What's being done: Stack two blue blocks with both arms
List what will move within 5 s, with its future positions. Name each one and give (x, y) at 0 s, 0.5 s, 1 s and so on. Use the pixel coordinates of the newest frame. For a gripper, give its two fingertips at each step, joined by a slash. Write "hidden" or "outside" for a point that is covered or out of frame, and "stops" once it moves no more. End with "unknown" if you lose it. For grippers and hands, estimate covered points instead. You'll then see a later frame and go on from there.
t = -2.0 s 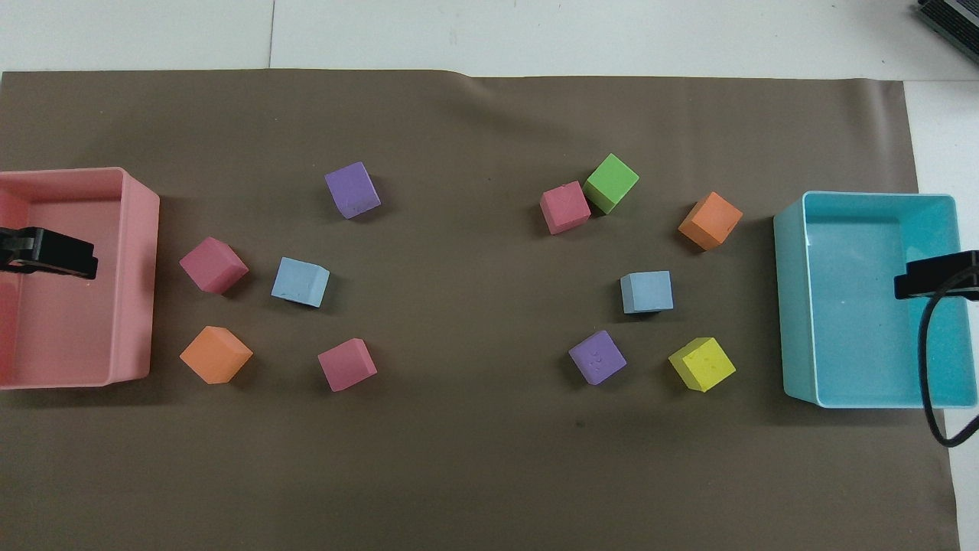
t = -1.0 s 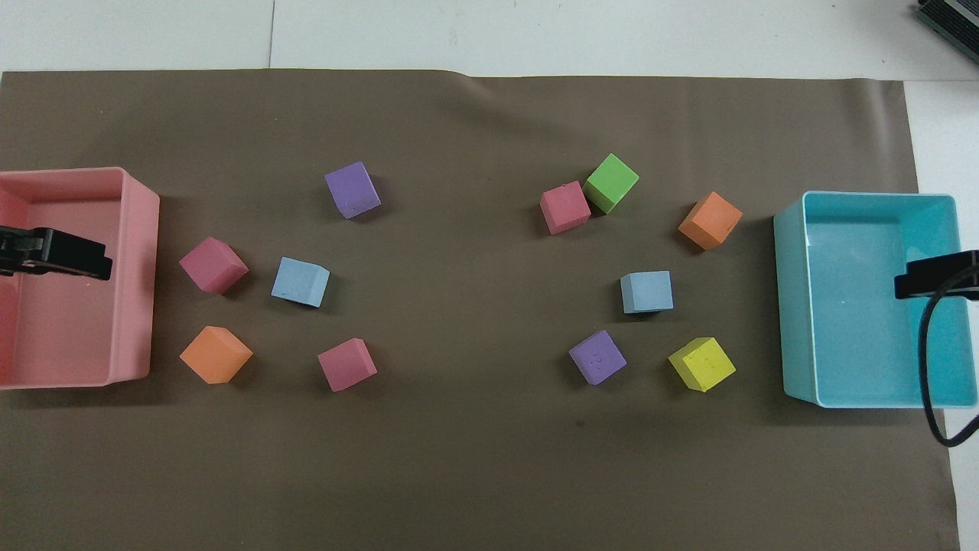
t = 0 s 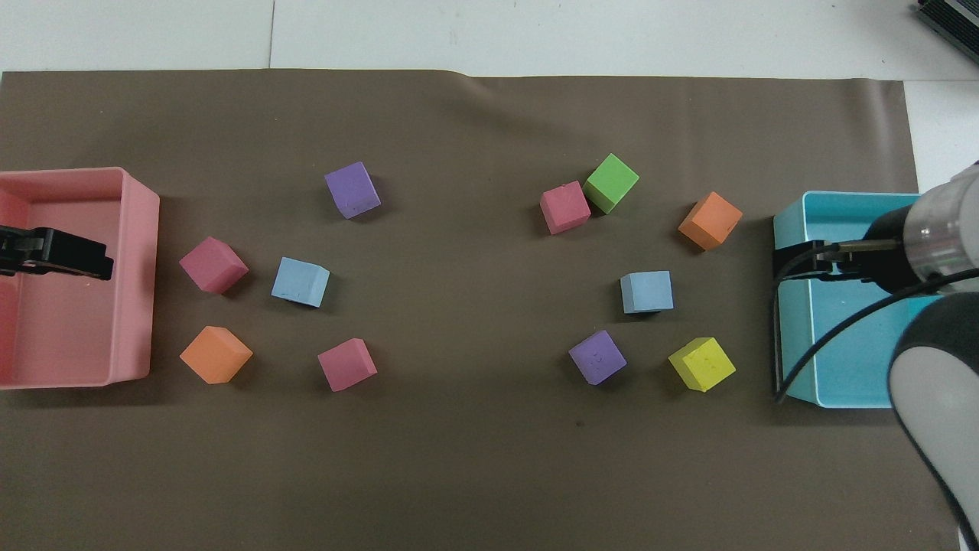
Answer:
light blue block: (647, 292) (647, 292) (647, 292) (647, 292) (647, 292) (647, 292) (647, 291) (646, 291) (644, 279) (655, 266) (658, 263)
robot's right gripper: (863, 272)/(782, 271) (766, 266)/(696, 270) (708, 266)/(648, 272) (685, 281)/(630, 286) (679, 296)/(627, 301) (677, 301)/(626, 306) (664, 303)/(631, 305) (663, 303)/(630, 305) (660, 291)/(627, 294) (672, 279)/(637, 282) (674, 278)/(639, 281)

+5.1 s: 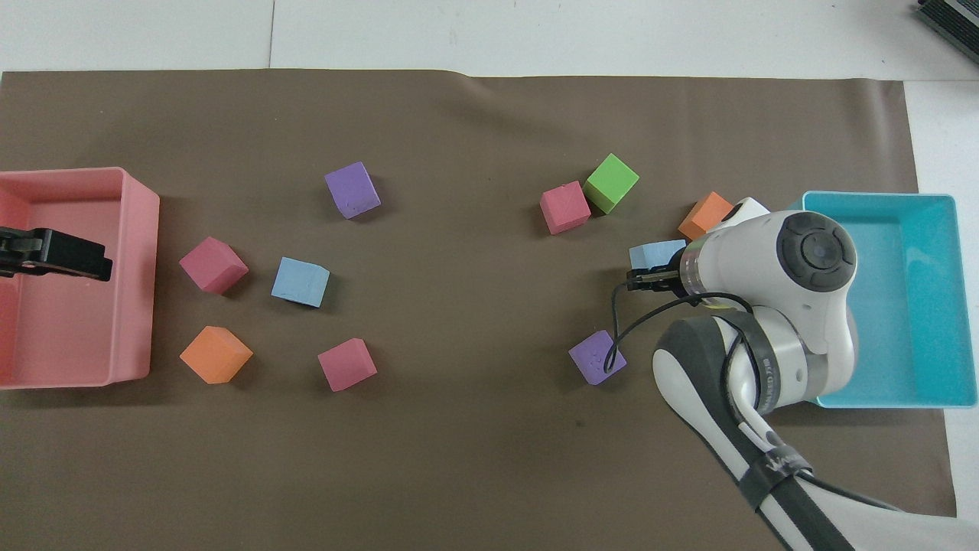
light blue block: (658, 263) (656, 265) (648, 271) (569, 256) hidden hidden hidden hidden hidden hidden hidden
robot's left gripper: (99, 269)/(8, 267) (99, 269)/(8, 267) (99, 269)/(8, 267) (99, 269)/(8, 267) (99, 269)/(8, 267) (99, 269)/(8, 267) (106, 269)/(15, 266) (160, 264)/(79, 258) (222, 261)/(151, 253) (253, 263)/(187, 254) (288, 267)/(227, 257)
robot's right gripper: (674, 278)/(639, 280) (674, 280)/(639, 282) (663, 285)/(629, 287) (588, 273)/(550, 274) (515, 280)/(478, 278) (481, 288)/(445, 286) (487, 299)/(453, 298) (490, 303)/(456, 303) (490, 306)/(456, 306) stops

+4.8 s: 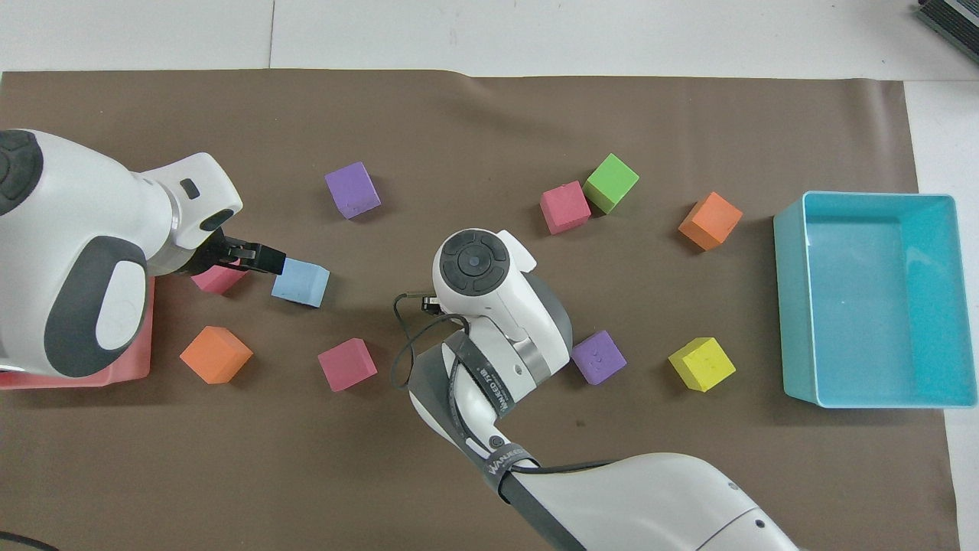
light blue block: (300, 282) (300, 282) (300, 282) (300, 282) (300, 282) (300, 282) (301, 281) (301, 275) (322, 264) (402, 284) (459, 295)
robot's left gripper: (271, 263)/(208, 253) (309, 275)/(251, 264) (321, 281)/(266, 270) (320, 279)/(267, 268) (323, 279)/(270, 269) (327, 284)/(275, 273) (322, 286)/(283, 277) (318, 278)/(285, 272) (334, 259)/(298, 257) (420, 285)/(381, 288) (478, 300)/(441, 304)
robot's right gripper: (487, 310)/(455, 309) (495, 303)/(440, 301) (539, 276)/(476, 269) (565, 269)/(508, 263) (551, 270)/(537, 271) (546, 284)/(546, 284) (523, 293)/(522, 293) stops

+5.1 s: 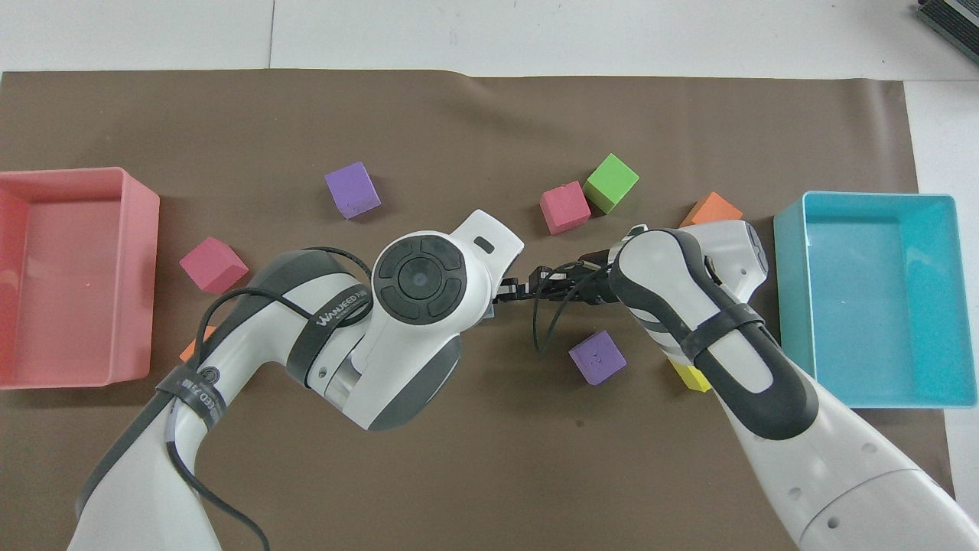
robot's left gripper: (487, 291)/(450, 296) (490, 280)/(454, 284) (493, 288)/(457, 292) (486, 284)/(451, 287) (486, 284)/(451, 288) (486, 287)/(451, 290) (493, 287)/(446, 292) (498, 284)/(440, 290) (490, 267)/(429, 274) (406, 237)/(336, 239) (303, 235)/(226, 235)

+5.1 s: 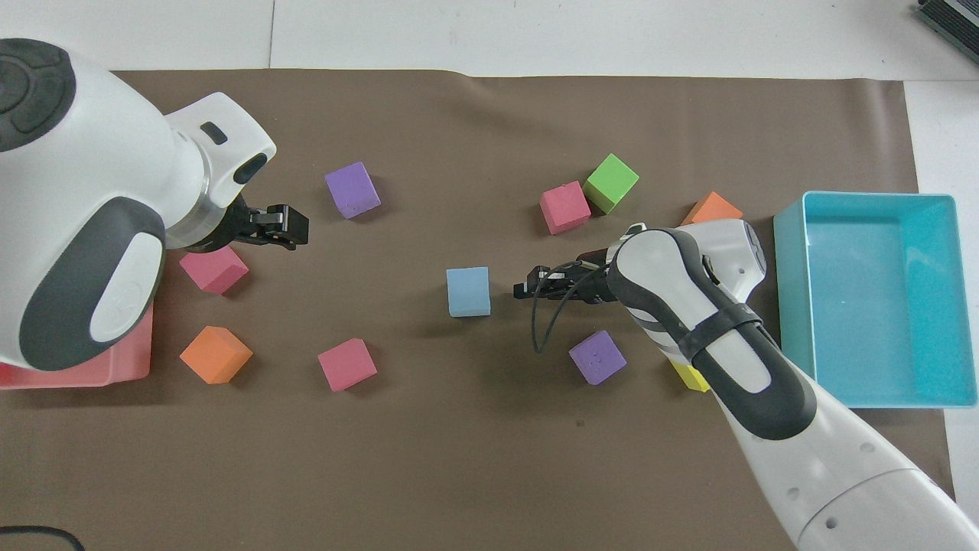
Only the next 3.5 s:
robot's left gripper: (287, 238)/(209, 238) (207, 253)/(123, 255) (147, 258)/(61, 262) (146, 256)/(60, 259) (137, 257)/(49, 260) (142, 275)/(53, 278) stops
robot's right gripper: (517, 292)/(516, 292) (524, 288)/(523, 288) (579, 268)/(545, 272) (678, 233)/(623, 247) (807, 204)/(735, 217) (918, 238)/(834, 246) (970, 279)/(878, 286) (977, 296)/(884, 301)

